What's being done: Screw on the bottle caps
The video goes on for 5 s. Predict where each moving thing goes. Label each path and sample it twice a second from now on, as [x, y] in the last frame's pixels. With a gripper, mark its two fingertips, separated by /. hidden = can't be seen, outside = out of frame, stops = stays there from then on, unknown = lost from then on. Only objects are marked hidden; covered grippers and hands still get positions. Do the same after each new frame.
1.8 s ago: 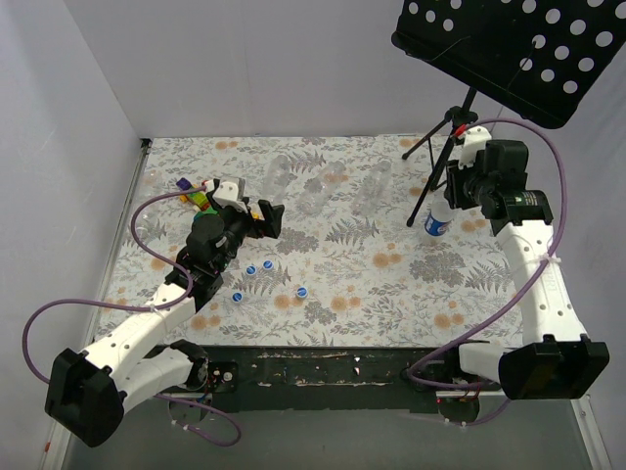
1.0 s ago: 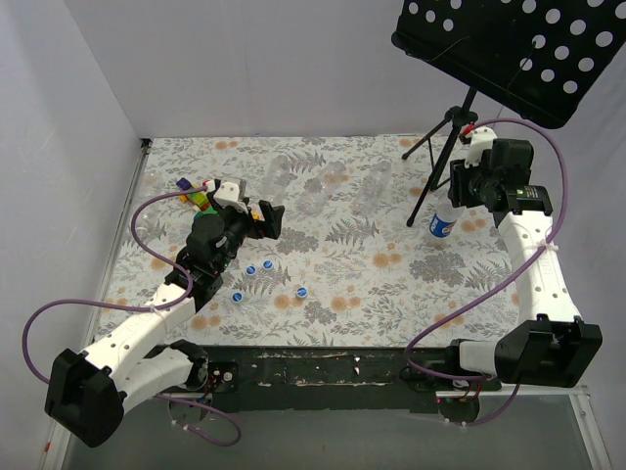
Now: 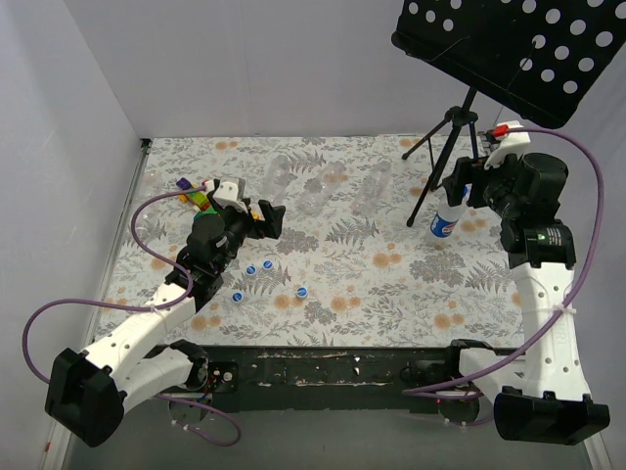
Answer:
clear plastic bottle: [148, 205] [148, 205] [148, 205] [148, 205] hidden hidden hidden [204, 198] [250, 218] [259, 218] [258, 217]
robot's left gripper: [249, 200]/[283, 206] [245, 199]/[279, 203] [221, 198]/[256, 196] [150, 194]/[181, 179] [132, 193]/[162, 183] [140, 205]/[162, 199] [151, 200]/[168, 188] [212, 203]/[222, 186] [250, 226]/[257, 208] [258, 227]/[265, 209] [256, 224]/[263, 207]
robot's right gripper: [446, 179]/[478, 173] [368, 207]/[393, 194] [331, 248]/[352, 232] [338, 249]/[360, 227] [342, 246]/[364, 221] [342, 246]/[364, 221] [340, 252]/[360, 226] [308, 273]/[322, 239] [278, 284]/[295, 252] [265, 260]/[282, 238] [270, 255]/[277, 245]

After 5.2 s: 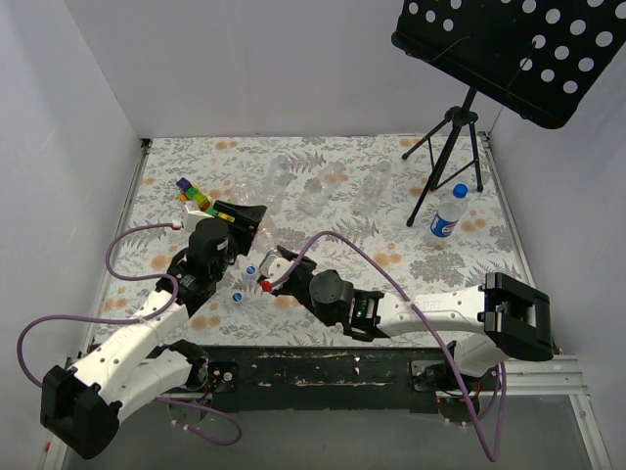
clear plastic bottle: [256, 217] [275, 216] [286, 234] [297, 252] [302, 263] [301, 268] [301, 268] [298, 251] [260, 211] [226, 192] [211, 192]
robot's left gripper: [256, 226]/[263, 207] [236, 218]/[260, 204] [272, 214]/[294, 251] [297, 229]/[304, 272] [306, 246]/[309, 288] [313, 254]/[314, 289] [315, 257]/[315, 286] [308, 240]/[316, 265] [257, 200]/[277, 210] [213, 186]/[237, 192] [202, 188]/[226, 192]
robot's right gripper: [270, 256]/[278, 245] [289, 252]/[298, 241] [329, 247]/[336, 235] [336, 270]/[339, 256] [330, 273]/[331, 259] [329, 276]/[330, 262] [328, 274]/[330, 261] [327, 258]/[339, 226] [329, 245]/[350, 216] [314, 286]/[330, 262] [290, 301]/[302, 282]

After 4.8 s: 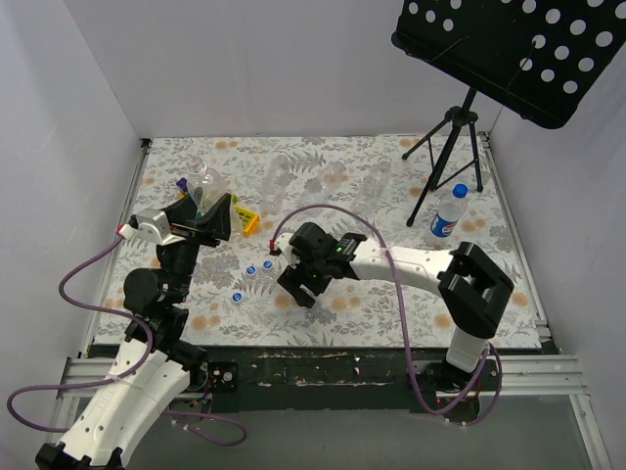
clear plastic bottle: [208, 191] [216, 193] [223, 196] [234, 198] [269, 231] [295, 255] [304, 262] [304, 267] [304, 271] [307, 279] [307, 277]
blue and white bottle cap: hidden hidden hidden hidden hidden [345, 248] [343, 250] [340, 254] [338, 258] [338, 265] [334, 262]
robot's left gripper: [202, 187]/[226, 192] [202, 187]/[226, 192] [207, 188]/[231, 193] [229, 191]/[252, 202] [280, 217]/[295, 239] [306, 247]/[312, 272] [311, 254]/[315, 280] [313, 258]/[316, 283] [315, 261]/[316, 287] [316, 271]/[316, 296] [320, 279]/[318, 302]
robot's right gripper: [299, 302]/[313, 281] [295, 299]/[305, 284] [297, 294]/[302, 287] [305, 291]/[310, 283] [337, 258]/[342, 250] [342, 248]/[345, 238] [338, 255]/[340, 244] [334, 260]/[335, 249] [334, 262]/[335, 250] [334, 272]/[333, 260] [334, 277]/[332, 266]

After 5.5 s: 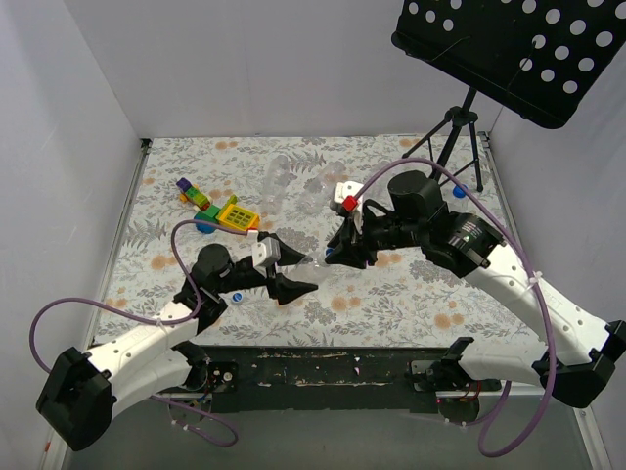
clear plastic bottle: [304, 270] [308, 266] [312, 262] [317, 267] [320, 281] [317, 280] [310, 270] [303, 261] [311, 268] [319, 282] [319, 284]
blue and white bottle cap: [330, 253] [334, 250] [338, 247] [343, 254] [347, 269] [347, 270] hidden hidden hidden [344, 272] [344, 274]
robot's left gripper: [314, 262]/[318, 285] [296, 249]/[309, 269] [297, 234]/[313, 254] [325, 261]/[329, 283] [329, 276]/[328, 299] [328, 273]/[327, 296] [305, 248]/[317, 269] [295, 244]/[309, 264] [318, 253]/[325, 275] [327, 279]/[325, 301] [327, 282]/[324, 304]
robot's right gripper: [325, 257]/[327, 247] [316, 245]/[321, 239] [317, 252]/[331, 230] [345, 273]/[346, 240] [347, 282]/[344, 257] [342, 273]/[341, 260] [325, 246]/[331, 240] [317, 248]/[330, 240] [344, 259]/[349, 234] [350, 283]/[347, 258] [343, 284]/[339, 264]

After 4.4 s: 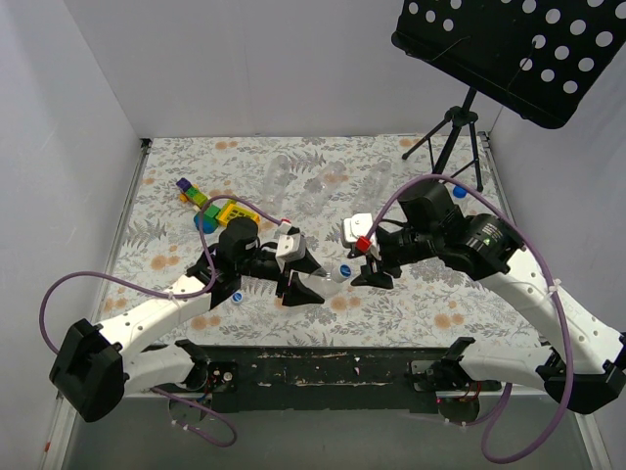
clear plastic bottle: [319, 282] [319, 284] [316, 280] [309, 268] [305, 259] [311, 264] [319, 284] [318, 286] [315, 281] [311, 267] [308, 259]
blue and white bottle cap: [344, 271] [344, 274] [341, 268] [332, 257] [326, 249] [335, 254] [344, 277] [343, 277] [341, 270] [337, 259] hidden
robot's left gripper: [327, 277]/[325, 300] [327, 282]/[324, 304] [327, 281]/[323, 303] [314, 255]/[322, 278] [297, 242]/[311, 263] [311, 247]/[320, 270] [327, 279]/[326, 303] [327, 280]/[325, 304] [325, 272]/[325, 296] [316, 252]/[324, 276] [310, 246]/[322, 269]
robot's right gripper: [350, 282]/[347, 258] [344, 284]/[340, 262] [339, 280]/[337, 268] [330, 257]/[335, 249] [322, 247]/[330, 245] [341, 256]/[349, 229] [349, 281]/[346, 254] [343, 289]/[339, 266] [339, 277]/[338, 267] [332, 259]/[336, 251] [330, 250]/[337, 245]

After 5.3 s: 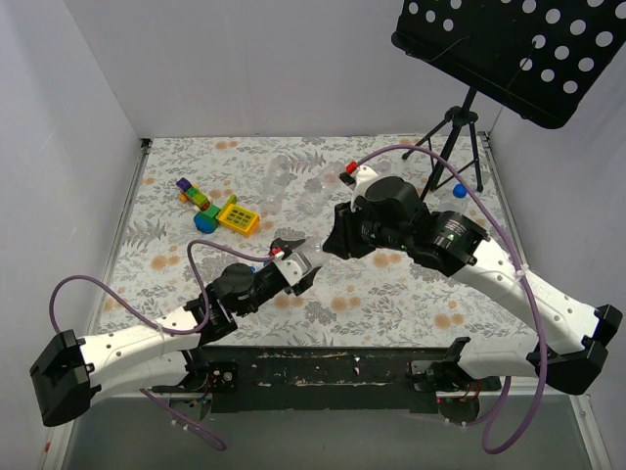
clear plastic bottle: [307, 256] [312, 256] [317, 272] [319, 279] [319, 279] [318, 270] [366, 265] [433, 254] [459, 239] stops
blue and white bottle cap: hidden [334, 241] [342, 260] [345, 267] [343, 267] hidden hidden hidden hidden hidden hidden
robot's left gripper: [306, 242]/[321, 262] [310, 245]/[325, 266] [327, 266]/[333, 290] [328, 270]/[333, 294] [328, 270]/[332, 294] [319, 260]/[328, 283] [298, 230]/[322, 262] [257, 205]/[292, 217] [255, 206]/[290, 216] [255, 206]/[290, 217] [259, 209]/[293, 219]
robot's right gripper: [327, 243]/[335, 240] [331, 248]/[346, 231] [341, 268]/[345, 239] [339, 280]/[339, 257] [340, 268]/[340, 267] [334, 258]/[337, 252] [374, 243]/[380, 238] [439, 233]/[447, 231] [470, 219]/[478, 218] [467, 218]/[477, 218] [460, 218]/[492, 217]

